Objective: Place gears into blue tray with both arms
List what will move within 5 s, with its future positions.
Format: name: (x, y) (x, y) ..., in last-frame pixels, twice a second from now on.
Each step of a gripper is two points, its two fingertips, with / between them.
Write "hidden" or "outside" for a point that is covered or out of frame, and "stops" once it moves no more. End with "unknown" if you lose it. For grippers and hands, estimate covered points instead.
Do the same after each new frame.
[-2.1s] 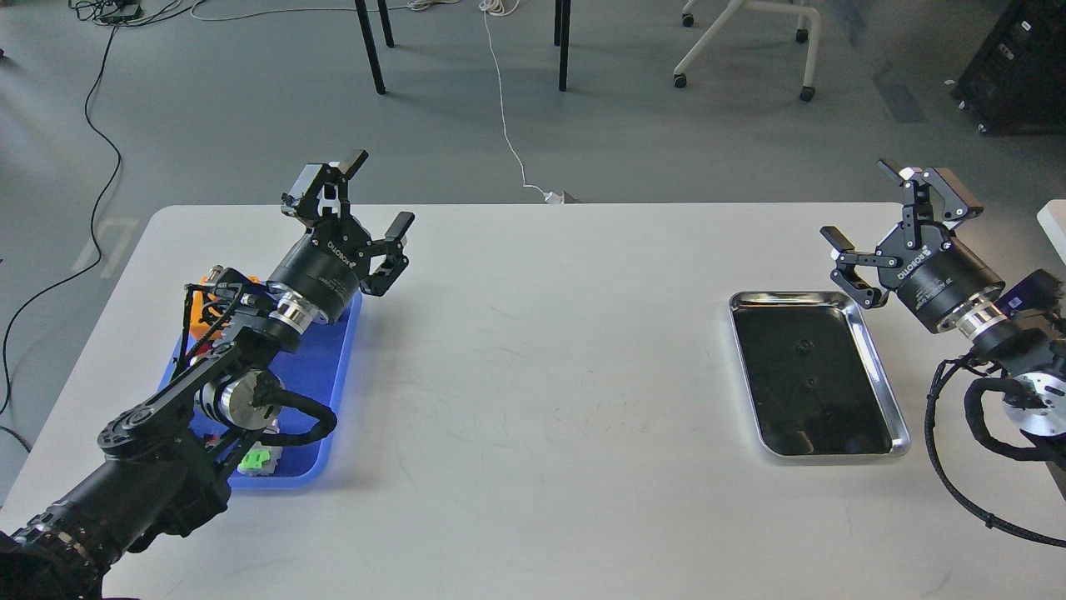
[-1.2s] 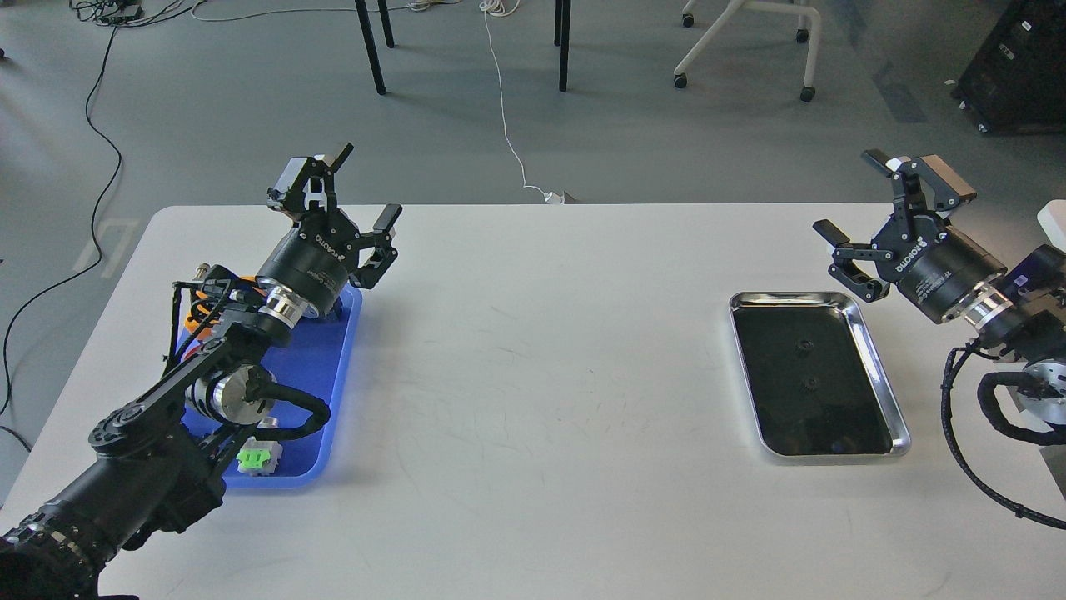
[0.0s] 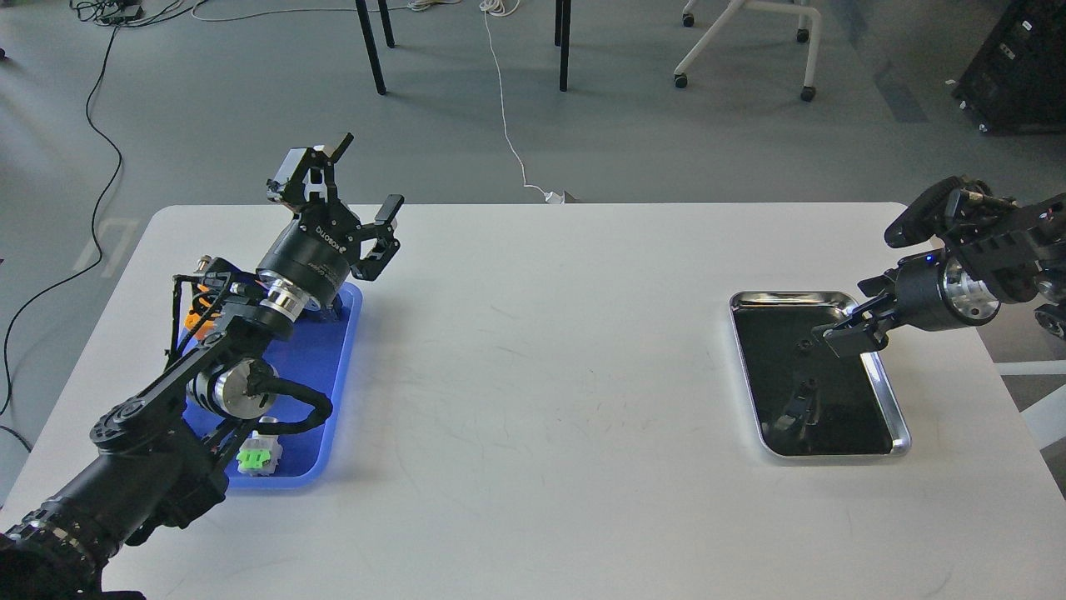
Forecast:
small black gear: (805, 347) (805, 347) (805, 347) (805, 347) (805, 347) (805, 347) (802, 344) (743, 319) (614, 322) (539, 379) (523, 399)
robot's right gripper: (818, 342)/(861, 301) (794, 350)/(833, 313) (808, 366)/(841, 337) (794, 360)/(827, 332) (786, 362)/(816, 338) (794, 365)/(812, 348) (792, 360)/(802, 351) (755, 297)/(765, 286) (596, 345)/(603, 332) (536, 396)/(542, 383) (521, 413)/(527, 399)

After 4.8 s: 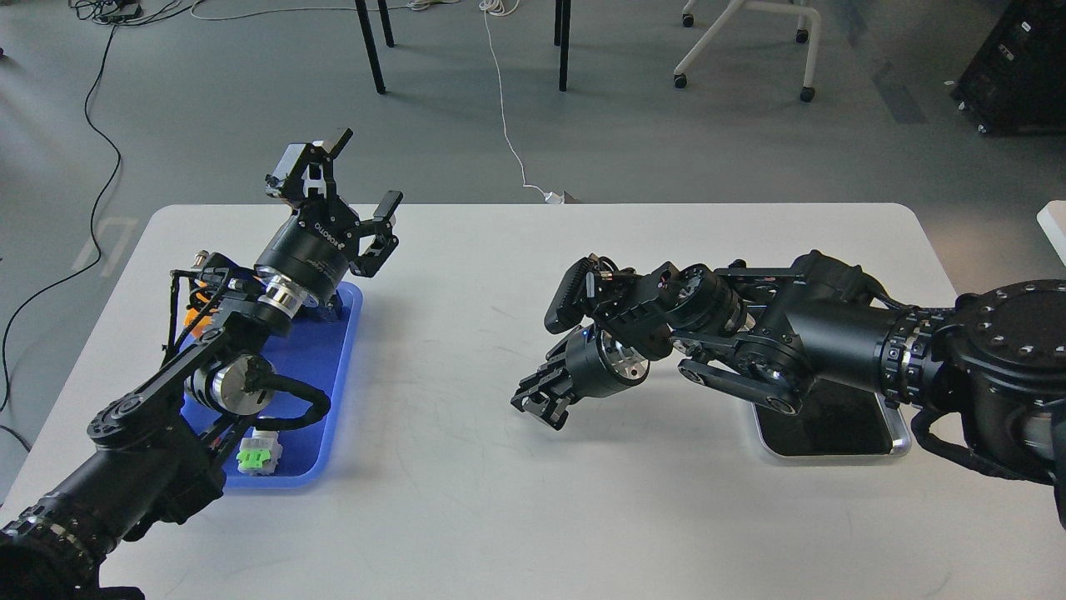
robot's left gripper: (349, 129)/(399, 187) (348, 130)/(397, 188) (345, 130)/(395, 188) (275, 99)/(319, 162) (255, 64)/(299, 129) (539, 282)/(503, 265) (567, 403)/(544, 348) (533, 415)/(515, 372) (533, 425)/(516, 386) (532, 414)/(522, 394) (534, 410)/(529, 399)
robot's right gripper: (523, 412)/(529, 398) (524, 410)/(534, 391) (525, 374)/(557, 331) (625, 187)/(644, 227) (792, 169)/(749, 227) (877, 201)/(823, 257) (888, 220)/(836, 275) (889, 221)/(837, 276) (889, 222)/(837, 278) stops

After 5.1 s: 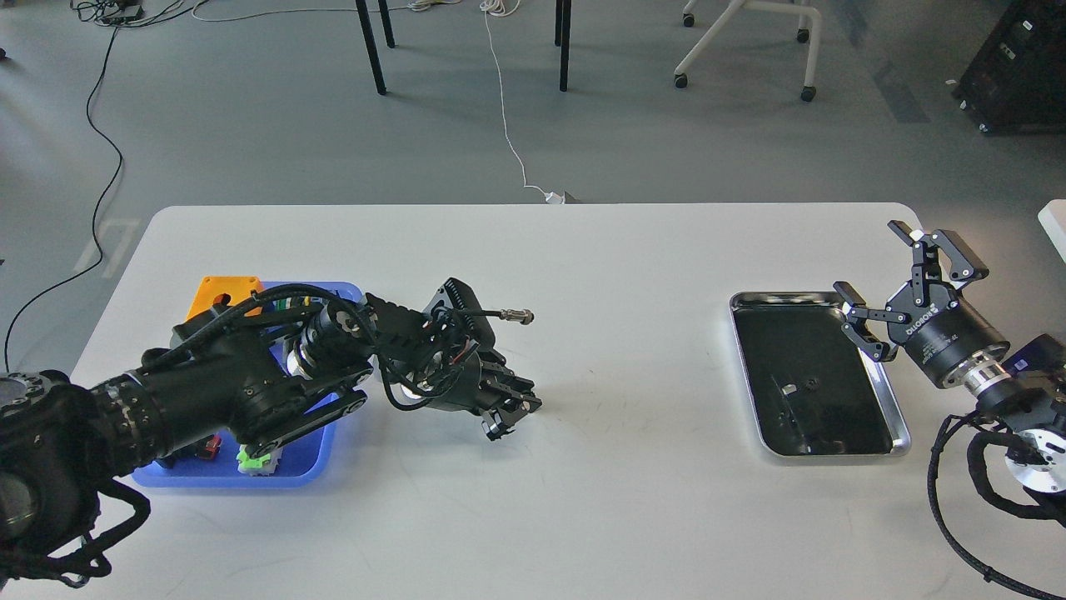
small black gear: (525, 397) (421, 384) (318, 372) (287, 385) (285, 393) stops
robot's left gripper: (535, 408)/(530, 397) (457, 325)/(451, 313) (315, 374)/(307, 362) (296, 391)/(286, 377) (294, 406)/(270, 372) (386, 259)/(345, 250) (291, 97)/(318, 153) (282, 149)/(324, 204) stops
robot's right gripper: (889, 230)/(837, 285) (888, 229)/(836, 284) (887, 230)/(836, 285) (887, 231)/(837, 286) (887, 231)/(836, 287) (888, 226)/(836, 281) (882, 220)/(831, 276) (779, 207)/(793, 248) (834, 378)/(876, 335) (806, 401)/(837, 365) (809, 405)/(835, 376)

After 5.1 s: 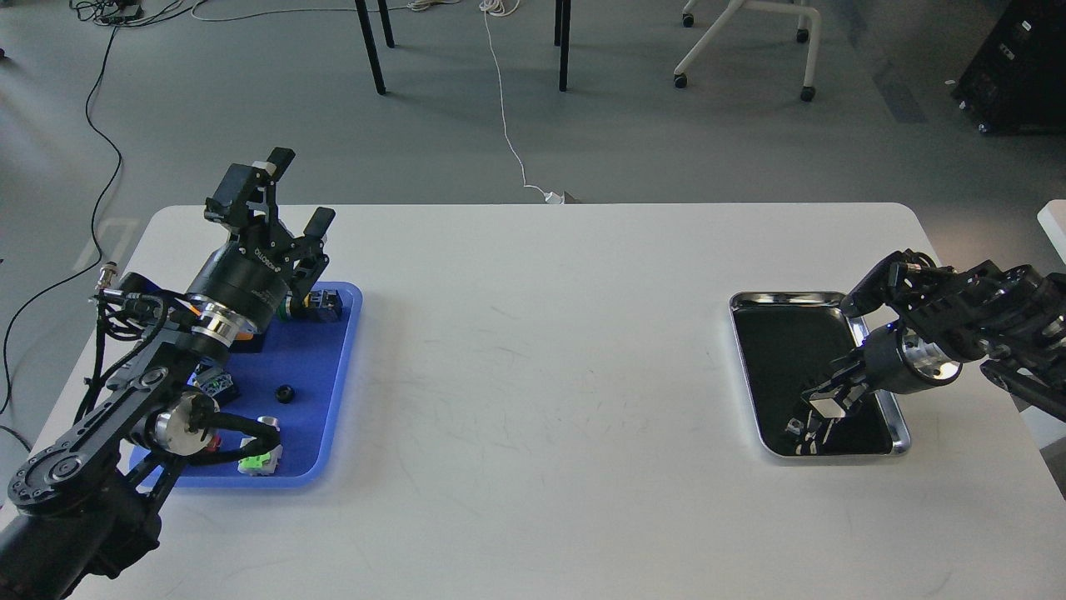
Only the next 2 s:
small black gear: (810, 383) (810, 383) (793, 365) (706, 326) (600, 323)
robot's right gripper: (808, 406)/(834, 378) (796, 399)/(808, 385) (793, 390)/(801, 382) (712, 316)/(720, 307) (562, 357)/(569, 347)

